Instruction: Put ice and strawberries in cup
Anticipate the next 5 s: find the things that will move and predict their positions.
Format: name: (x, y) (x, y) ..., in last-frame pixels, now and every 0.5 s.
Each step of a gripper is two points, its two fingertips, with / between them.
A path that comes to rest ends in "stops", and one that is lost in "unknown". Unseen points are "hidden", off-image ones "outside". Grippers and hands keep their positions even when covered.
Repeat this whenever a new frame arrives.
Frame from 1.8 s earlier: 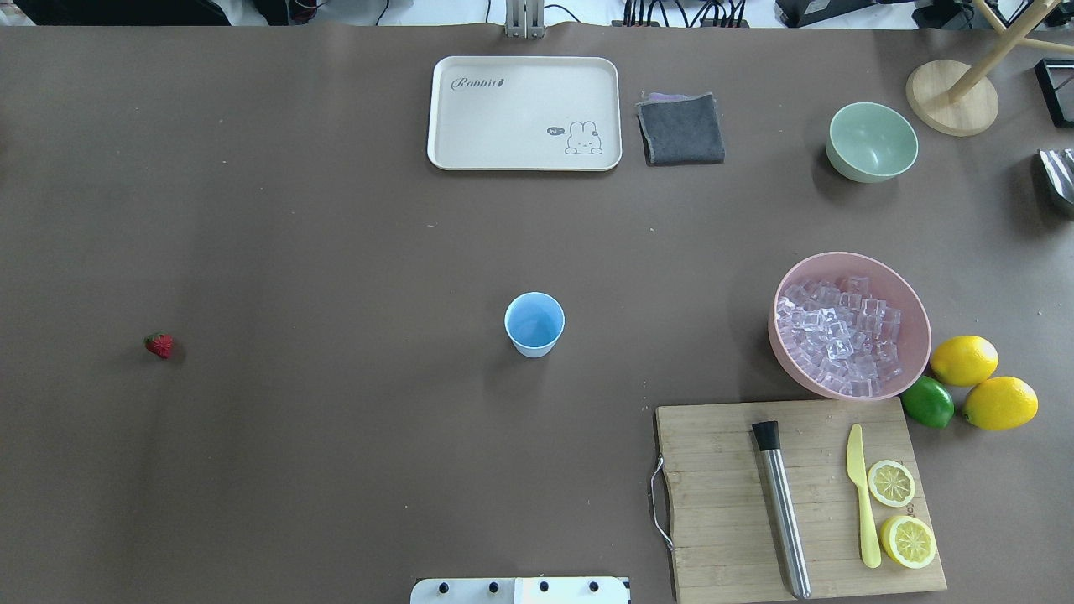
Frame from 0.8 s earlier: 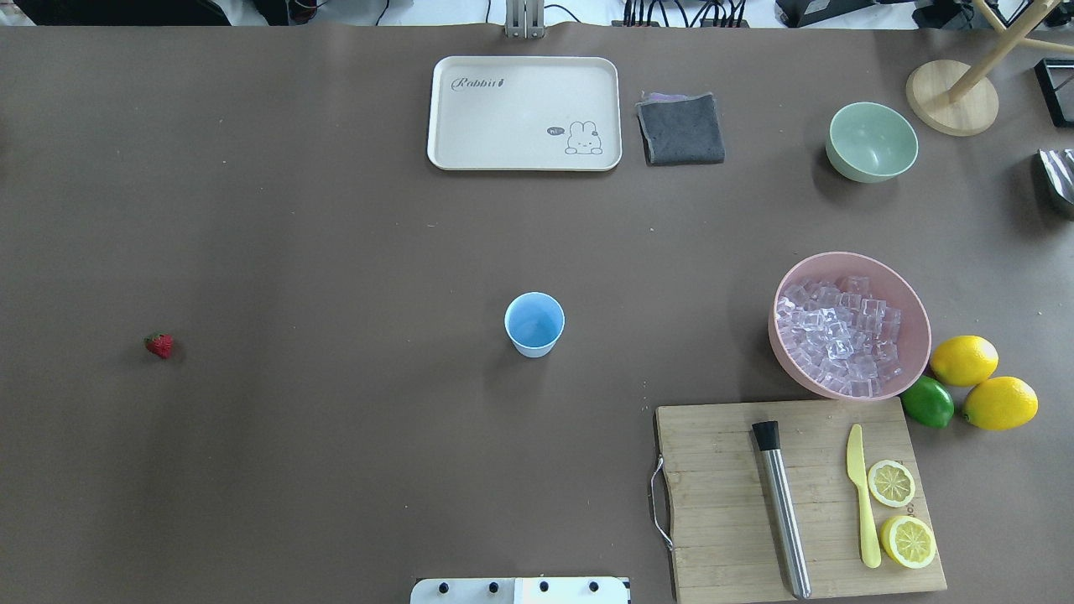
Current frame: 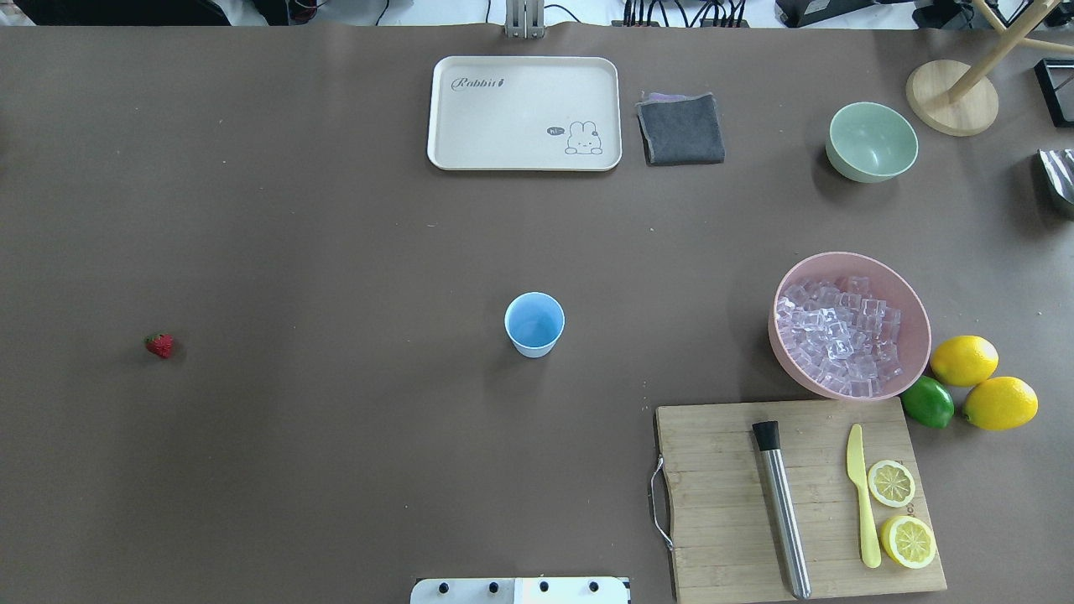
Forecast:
clear ice cube: (812, 320) (812, 320) (812, 320) (812, 320) (812, 320) (812, 320) (813, 320) (815, 319) (825, 310) (829, 301) (803, 283)
robot's right gripper: outside outside (988, 242)/(1057, 242) (881, 273)/(949, 280) (811, 294)/(873, 303) (796, 312)/(852, 318) (793, 321)/(846, 326) (798, 325)/(839, 329) (809, 313)/(836, 316) (817, 306)/(836, 309) (789, 280)/(809, 283)

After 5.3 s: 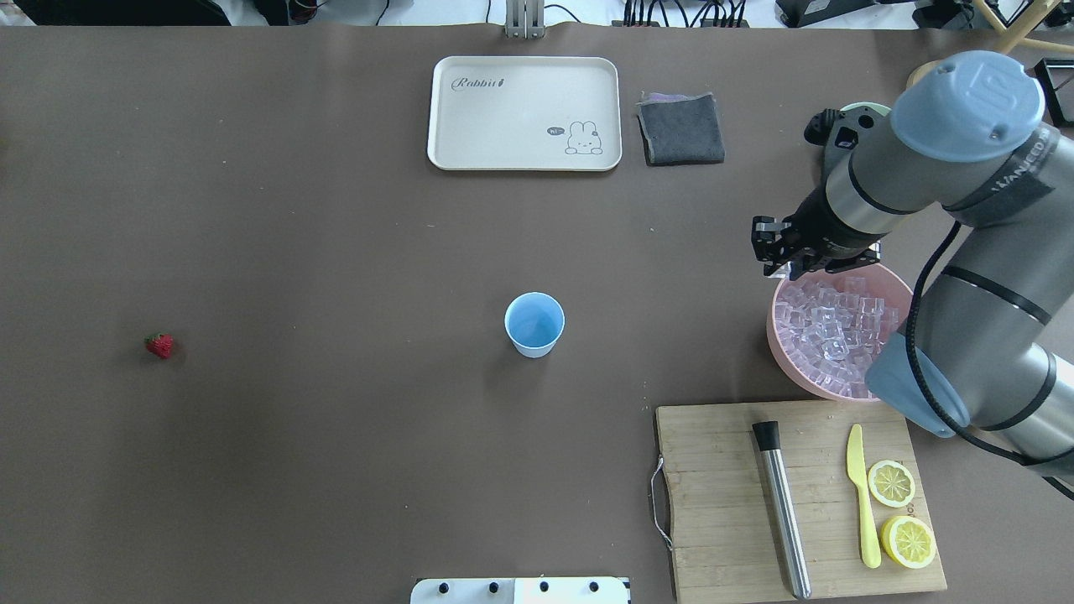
clear ice cube: (780, 268) (622, 271) hidden hidden hidden (532, 341) stops
robot's right gripper: (738, 264)/(759, 267) (610, 267)/(631, 268) (533, 279)/(554, 280) (520, 295)/(543, 296) (518, 297)/(585, 299) (646, 275)/(715, 273) (751, 284)/(817, 274) (803, 305)/(865, 295) (806, 308)/(862, 301) (798, 325)/(849, 319) (808, 335)/(840, 331)

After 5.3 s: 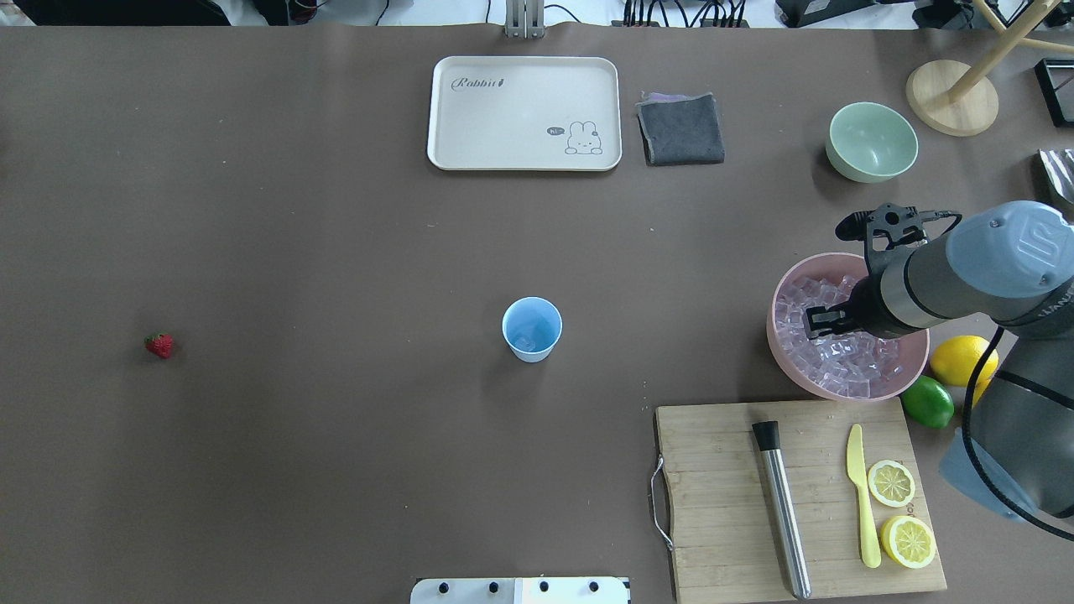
clear ice cube: (821, 334) (816, 314) (740, 281) (644, 278) (565, 291) (530, 303) (528, 324) stops
robot's left gripper: outside outside outside/(2, 242) outside/(3, 243) outside/(4, 242) outside/(4, 243) outside/(5, 242) outside/(7, 243) outside/(14, 237) (8, 188)/(49, 209) (55, 185)/(108, 209)
robot's right gripper: (808, 332)/(837, 328) (801, 305)/(830, 302) (723, 268)/(755, 268) (609, 267)/(642, 272) (532, 275)/(564, 281) (518, 302)/(549, 307) (511, 304)/(560, 311) (537, 303)/(609, 310) (712, 258)/(788, 249) (927, 221)/(999, 202) outside

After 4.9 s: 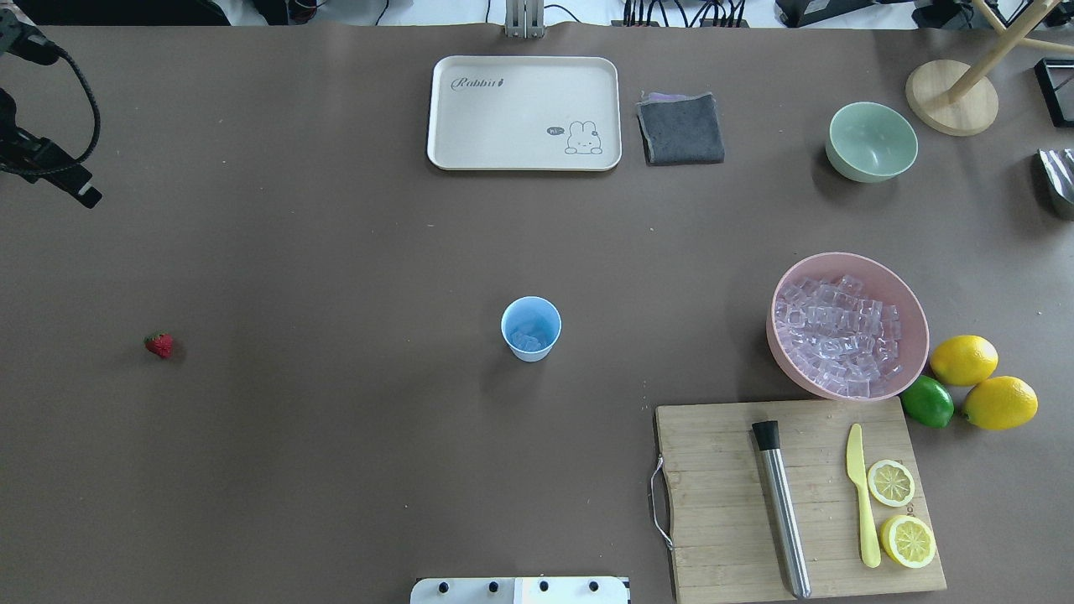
red strawberry: (159, 346) (159, 346) (159, 346) (159, 346) (159, 346) (159, 346) (159, 346) (159, 346) (161, 346) (168, 348) (280, 329)
robot's left gripper: (41, 179)/(92, 203) (79, 195)/(132, 221) (97, 192)/(146, 221) (67, 238)/(111, 269) (117, 306)/(163, 330) (129, 317)/(174, 339) (134, 320)/(177, 342) (139, 323)/(181, 346) (155, 332)/(181, 347) (172, 334)/(188, 343) (287, 306)/(303, 312)

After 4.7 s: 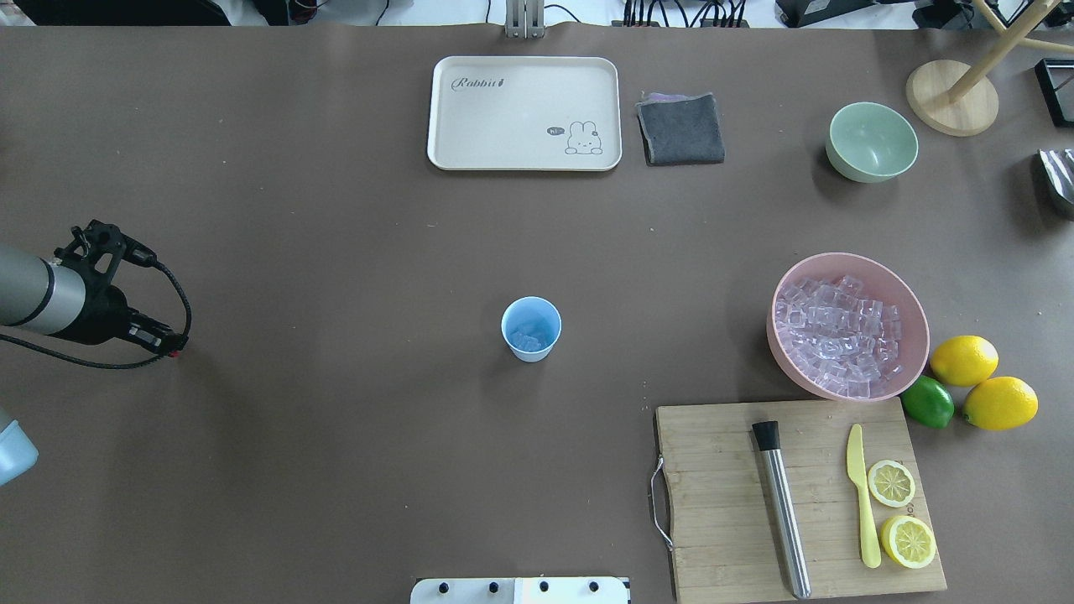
red strawberry: (169, 347) (365, 316) (430, 316) (478, 320) (523, 324) (532, 322) stops
robot's left gripper: (201, 327)/(217, 336) (366, 303)/(383, 308) (472, 314)/(491, 316) (517, 319)/(537, 320) (504, 315)/(541, 317) (479, 314)/(536, 317) (350, 276)/(401, 282) (109, 211)/(158, 229) outside outside outside

